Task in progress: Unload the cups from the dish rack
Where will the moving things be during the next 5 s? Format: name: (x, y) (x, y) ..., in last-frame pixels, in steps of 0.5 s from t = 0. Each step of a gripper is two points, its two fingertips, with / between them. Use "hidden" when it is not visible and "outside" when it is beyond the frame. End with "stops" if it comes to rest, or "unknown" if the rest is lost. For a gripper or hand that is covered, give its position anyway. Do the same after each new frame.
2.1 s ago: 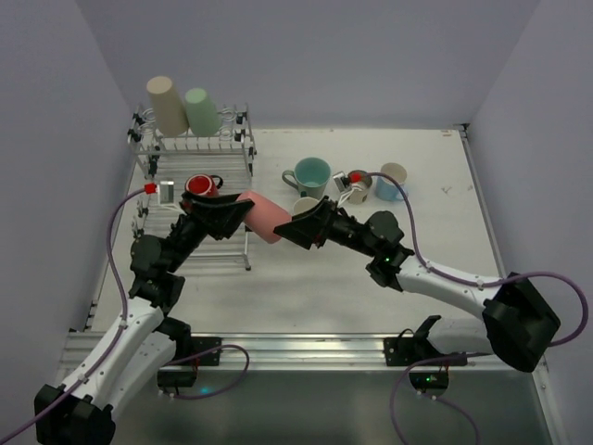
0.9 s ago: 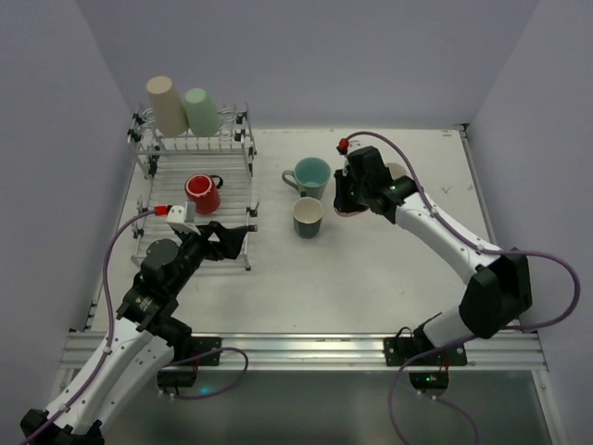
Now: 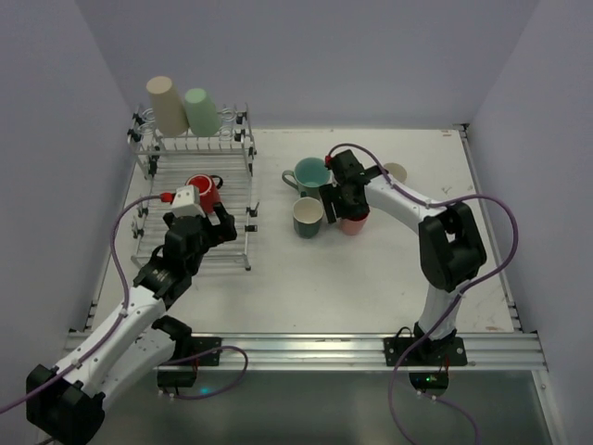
red mug with black handle: (203, 193) (203, 193) (203, 193) (203, 193) (203, 193) (203, 192) (210, 189) (244, 198) (254, 203) (259, 203) (294, 199)
robot's left gripper: (199, 223)/(231, 217) (178, 202)/(210, 192) (182, 188)/(215, 184) (182, 192)/(213, 190) (187, 193)/(218, 193) (188, 191)/(217, 190) (190, 187)/(220, 187) (234, 192)/(253, 200) (245, 195)/(253, 204) (255, 199)/(258, 207) (242, 193)/(256, 205)
robot's right gripper: (332, 221)/(353, 215) (328, 204)/(358, 197) (327, 202)/(356, 193) (323, 205)/(351, 196) (321, 206)/(349, 196) (320, 207)/(347, 197) (316, 208)/(337, 200) (291, 232)/(299, 220) (272, 230)/(276, 216) (254, 221)/(254, 219) (283, 213)/(285, 211)

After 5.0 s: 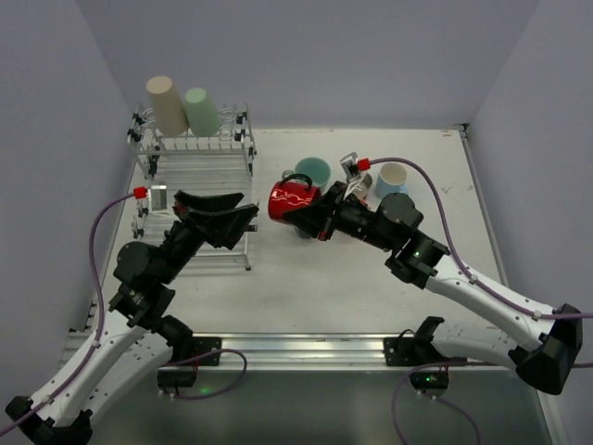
red mug with black handle: (295, 199) (391, 197) (397, 221) (395, 222) stops
light green cup: (201, 112) (201, 112) (201, 112) (201, 112) (201, 112) (201, 112) (201, 112) (201, 112) (201, 112) (204, 112) (225, 108)
robot's left gripper: (241, 193)/(256, 205) (211, 206)/(243, 217) (205, 217)/(238, 227) (203, 216)/(237, 226) (197, 184)/(234, 190) (174, 91)/(218, 86) (190, 93)/(229, 90) (183, 96)/(221, 94) (184, 103)/(219, 100) (190, 101)/(216, 100) (208, 92)/(234, 91)
robot's right gripper: (283, 213)/(285, 211) (379, 200)/(382, 201) (384, 222)/(387, 223) (378, 225)/(382, 225) (373, 202)/(394, 205) (372, 203)/(392, 204) (366, 208)/(383, 208) (364, 208)/(382, 208) (363, 208)/(380, 208) (362, 208)/(379, 209) (354, 209)/(373, 209)

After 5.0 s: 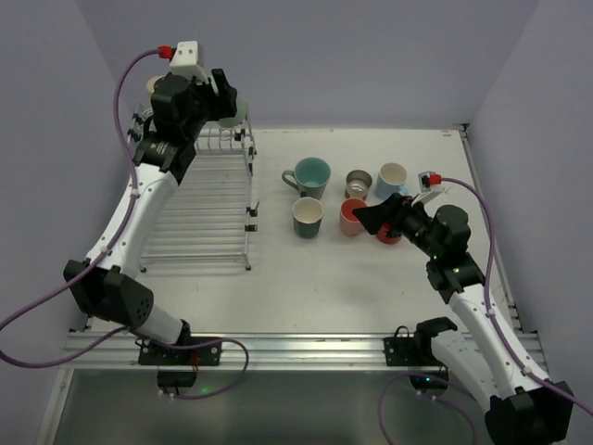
light green cup: (225, 108) (263, 151) (277, 179) (286, 188) (359, 181) (362, 190) (359, 197) (356, 200) (355, 205) stops
robot's left gripper: (208, 92)/(234, 91) (248, 128)/(268, 134) (264, 164)/(272, 170) (261, 177)/(273, 187) (191, 198)/(223, 213) (185, 213)/(220, 223) (181, 212)/(216, 221) (180, 212)/(216, 220) (182, 211)/(218, 219) (181, 183)/(219, 185) (143, 113)/(184, 103)
robot's right gripper: (354, 209)/(373, 209) (316, 215)/(325, 206) (289, 199)/(292, 189) (284, 195)/(285, 194) (347, 183)/(350, 182) (354, 200)/(356, 199) (348, 206)/(350, 205) (346, 208)/(348, 207) (342, 211)/(349, 209) (332, 193)/(360, 185) (332, 207)/(359, 197)

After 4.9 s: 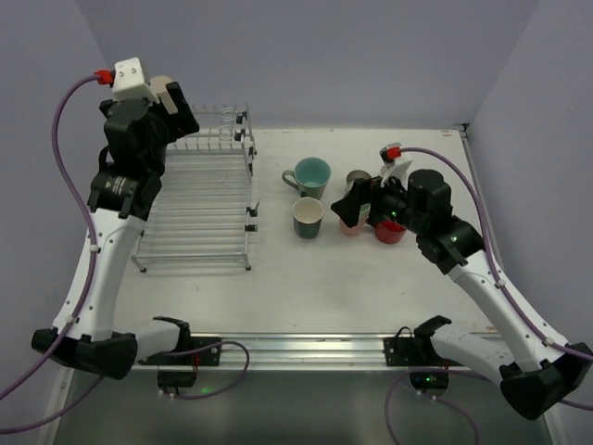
tall beige cup: (168, 106) (168, 106) (168, 106) (169, 106) (205, 151) (223, 178) (271, 172) (377, 166) (445, 169) (439, 180) (436, 184)
robot's left gripper: (145, 115)/(186, 105) (142, 101)/(178, 92) (151, 97)/(184, 91) (153, 96)/(179, 90) (190, 143)/(205, 143) (208, 163)/(213, 169) (222, 174)/(231, 183) (228, 212)/(248, 235) (246, 245)/(262, 271) stops
robot's right gripper: (333, 205)/(361, 195) (323, 218)/(347, 206) (311, 227)/(334, 215) (302, 216)/(323, 206) (272, 205)/(280, 191) (243, 189)/(250, 179) (244, 183)/(244, 182) (396, 151)/(398, 151) (434, 164)/(436, 164) (426, 180)/(429, 180) (417, 178)/(434, 183)

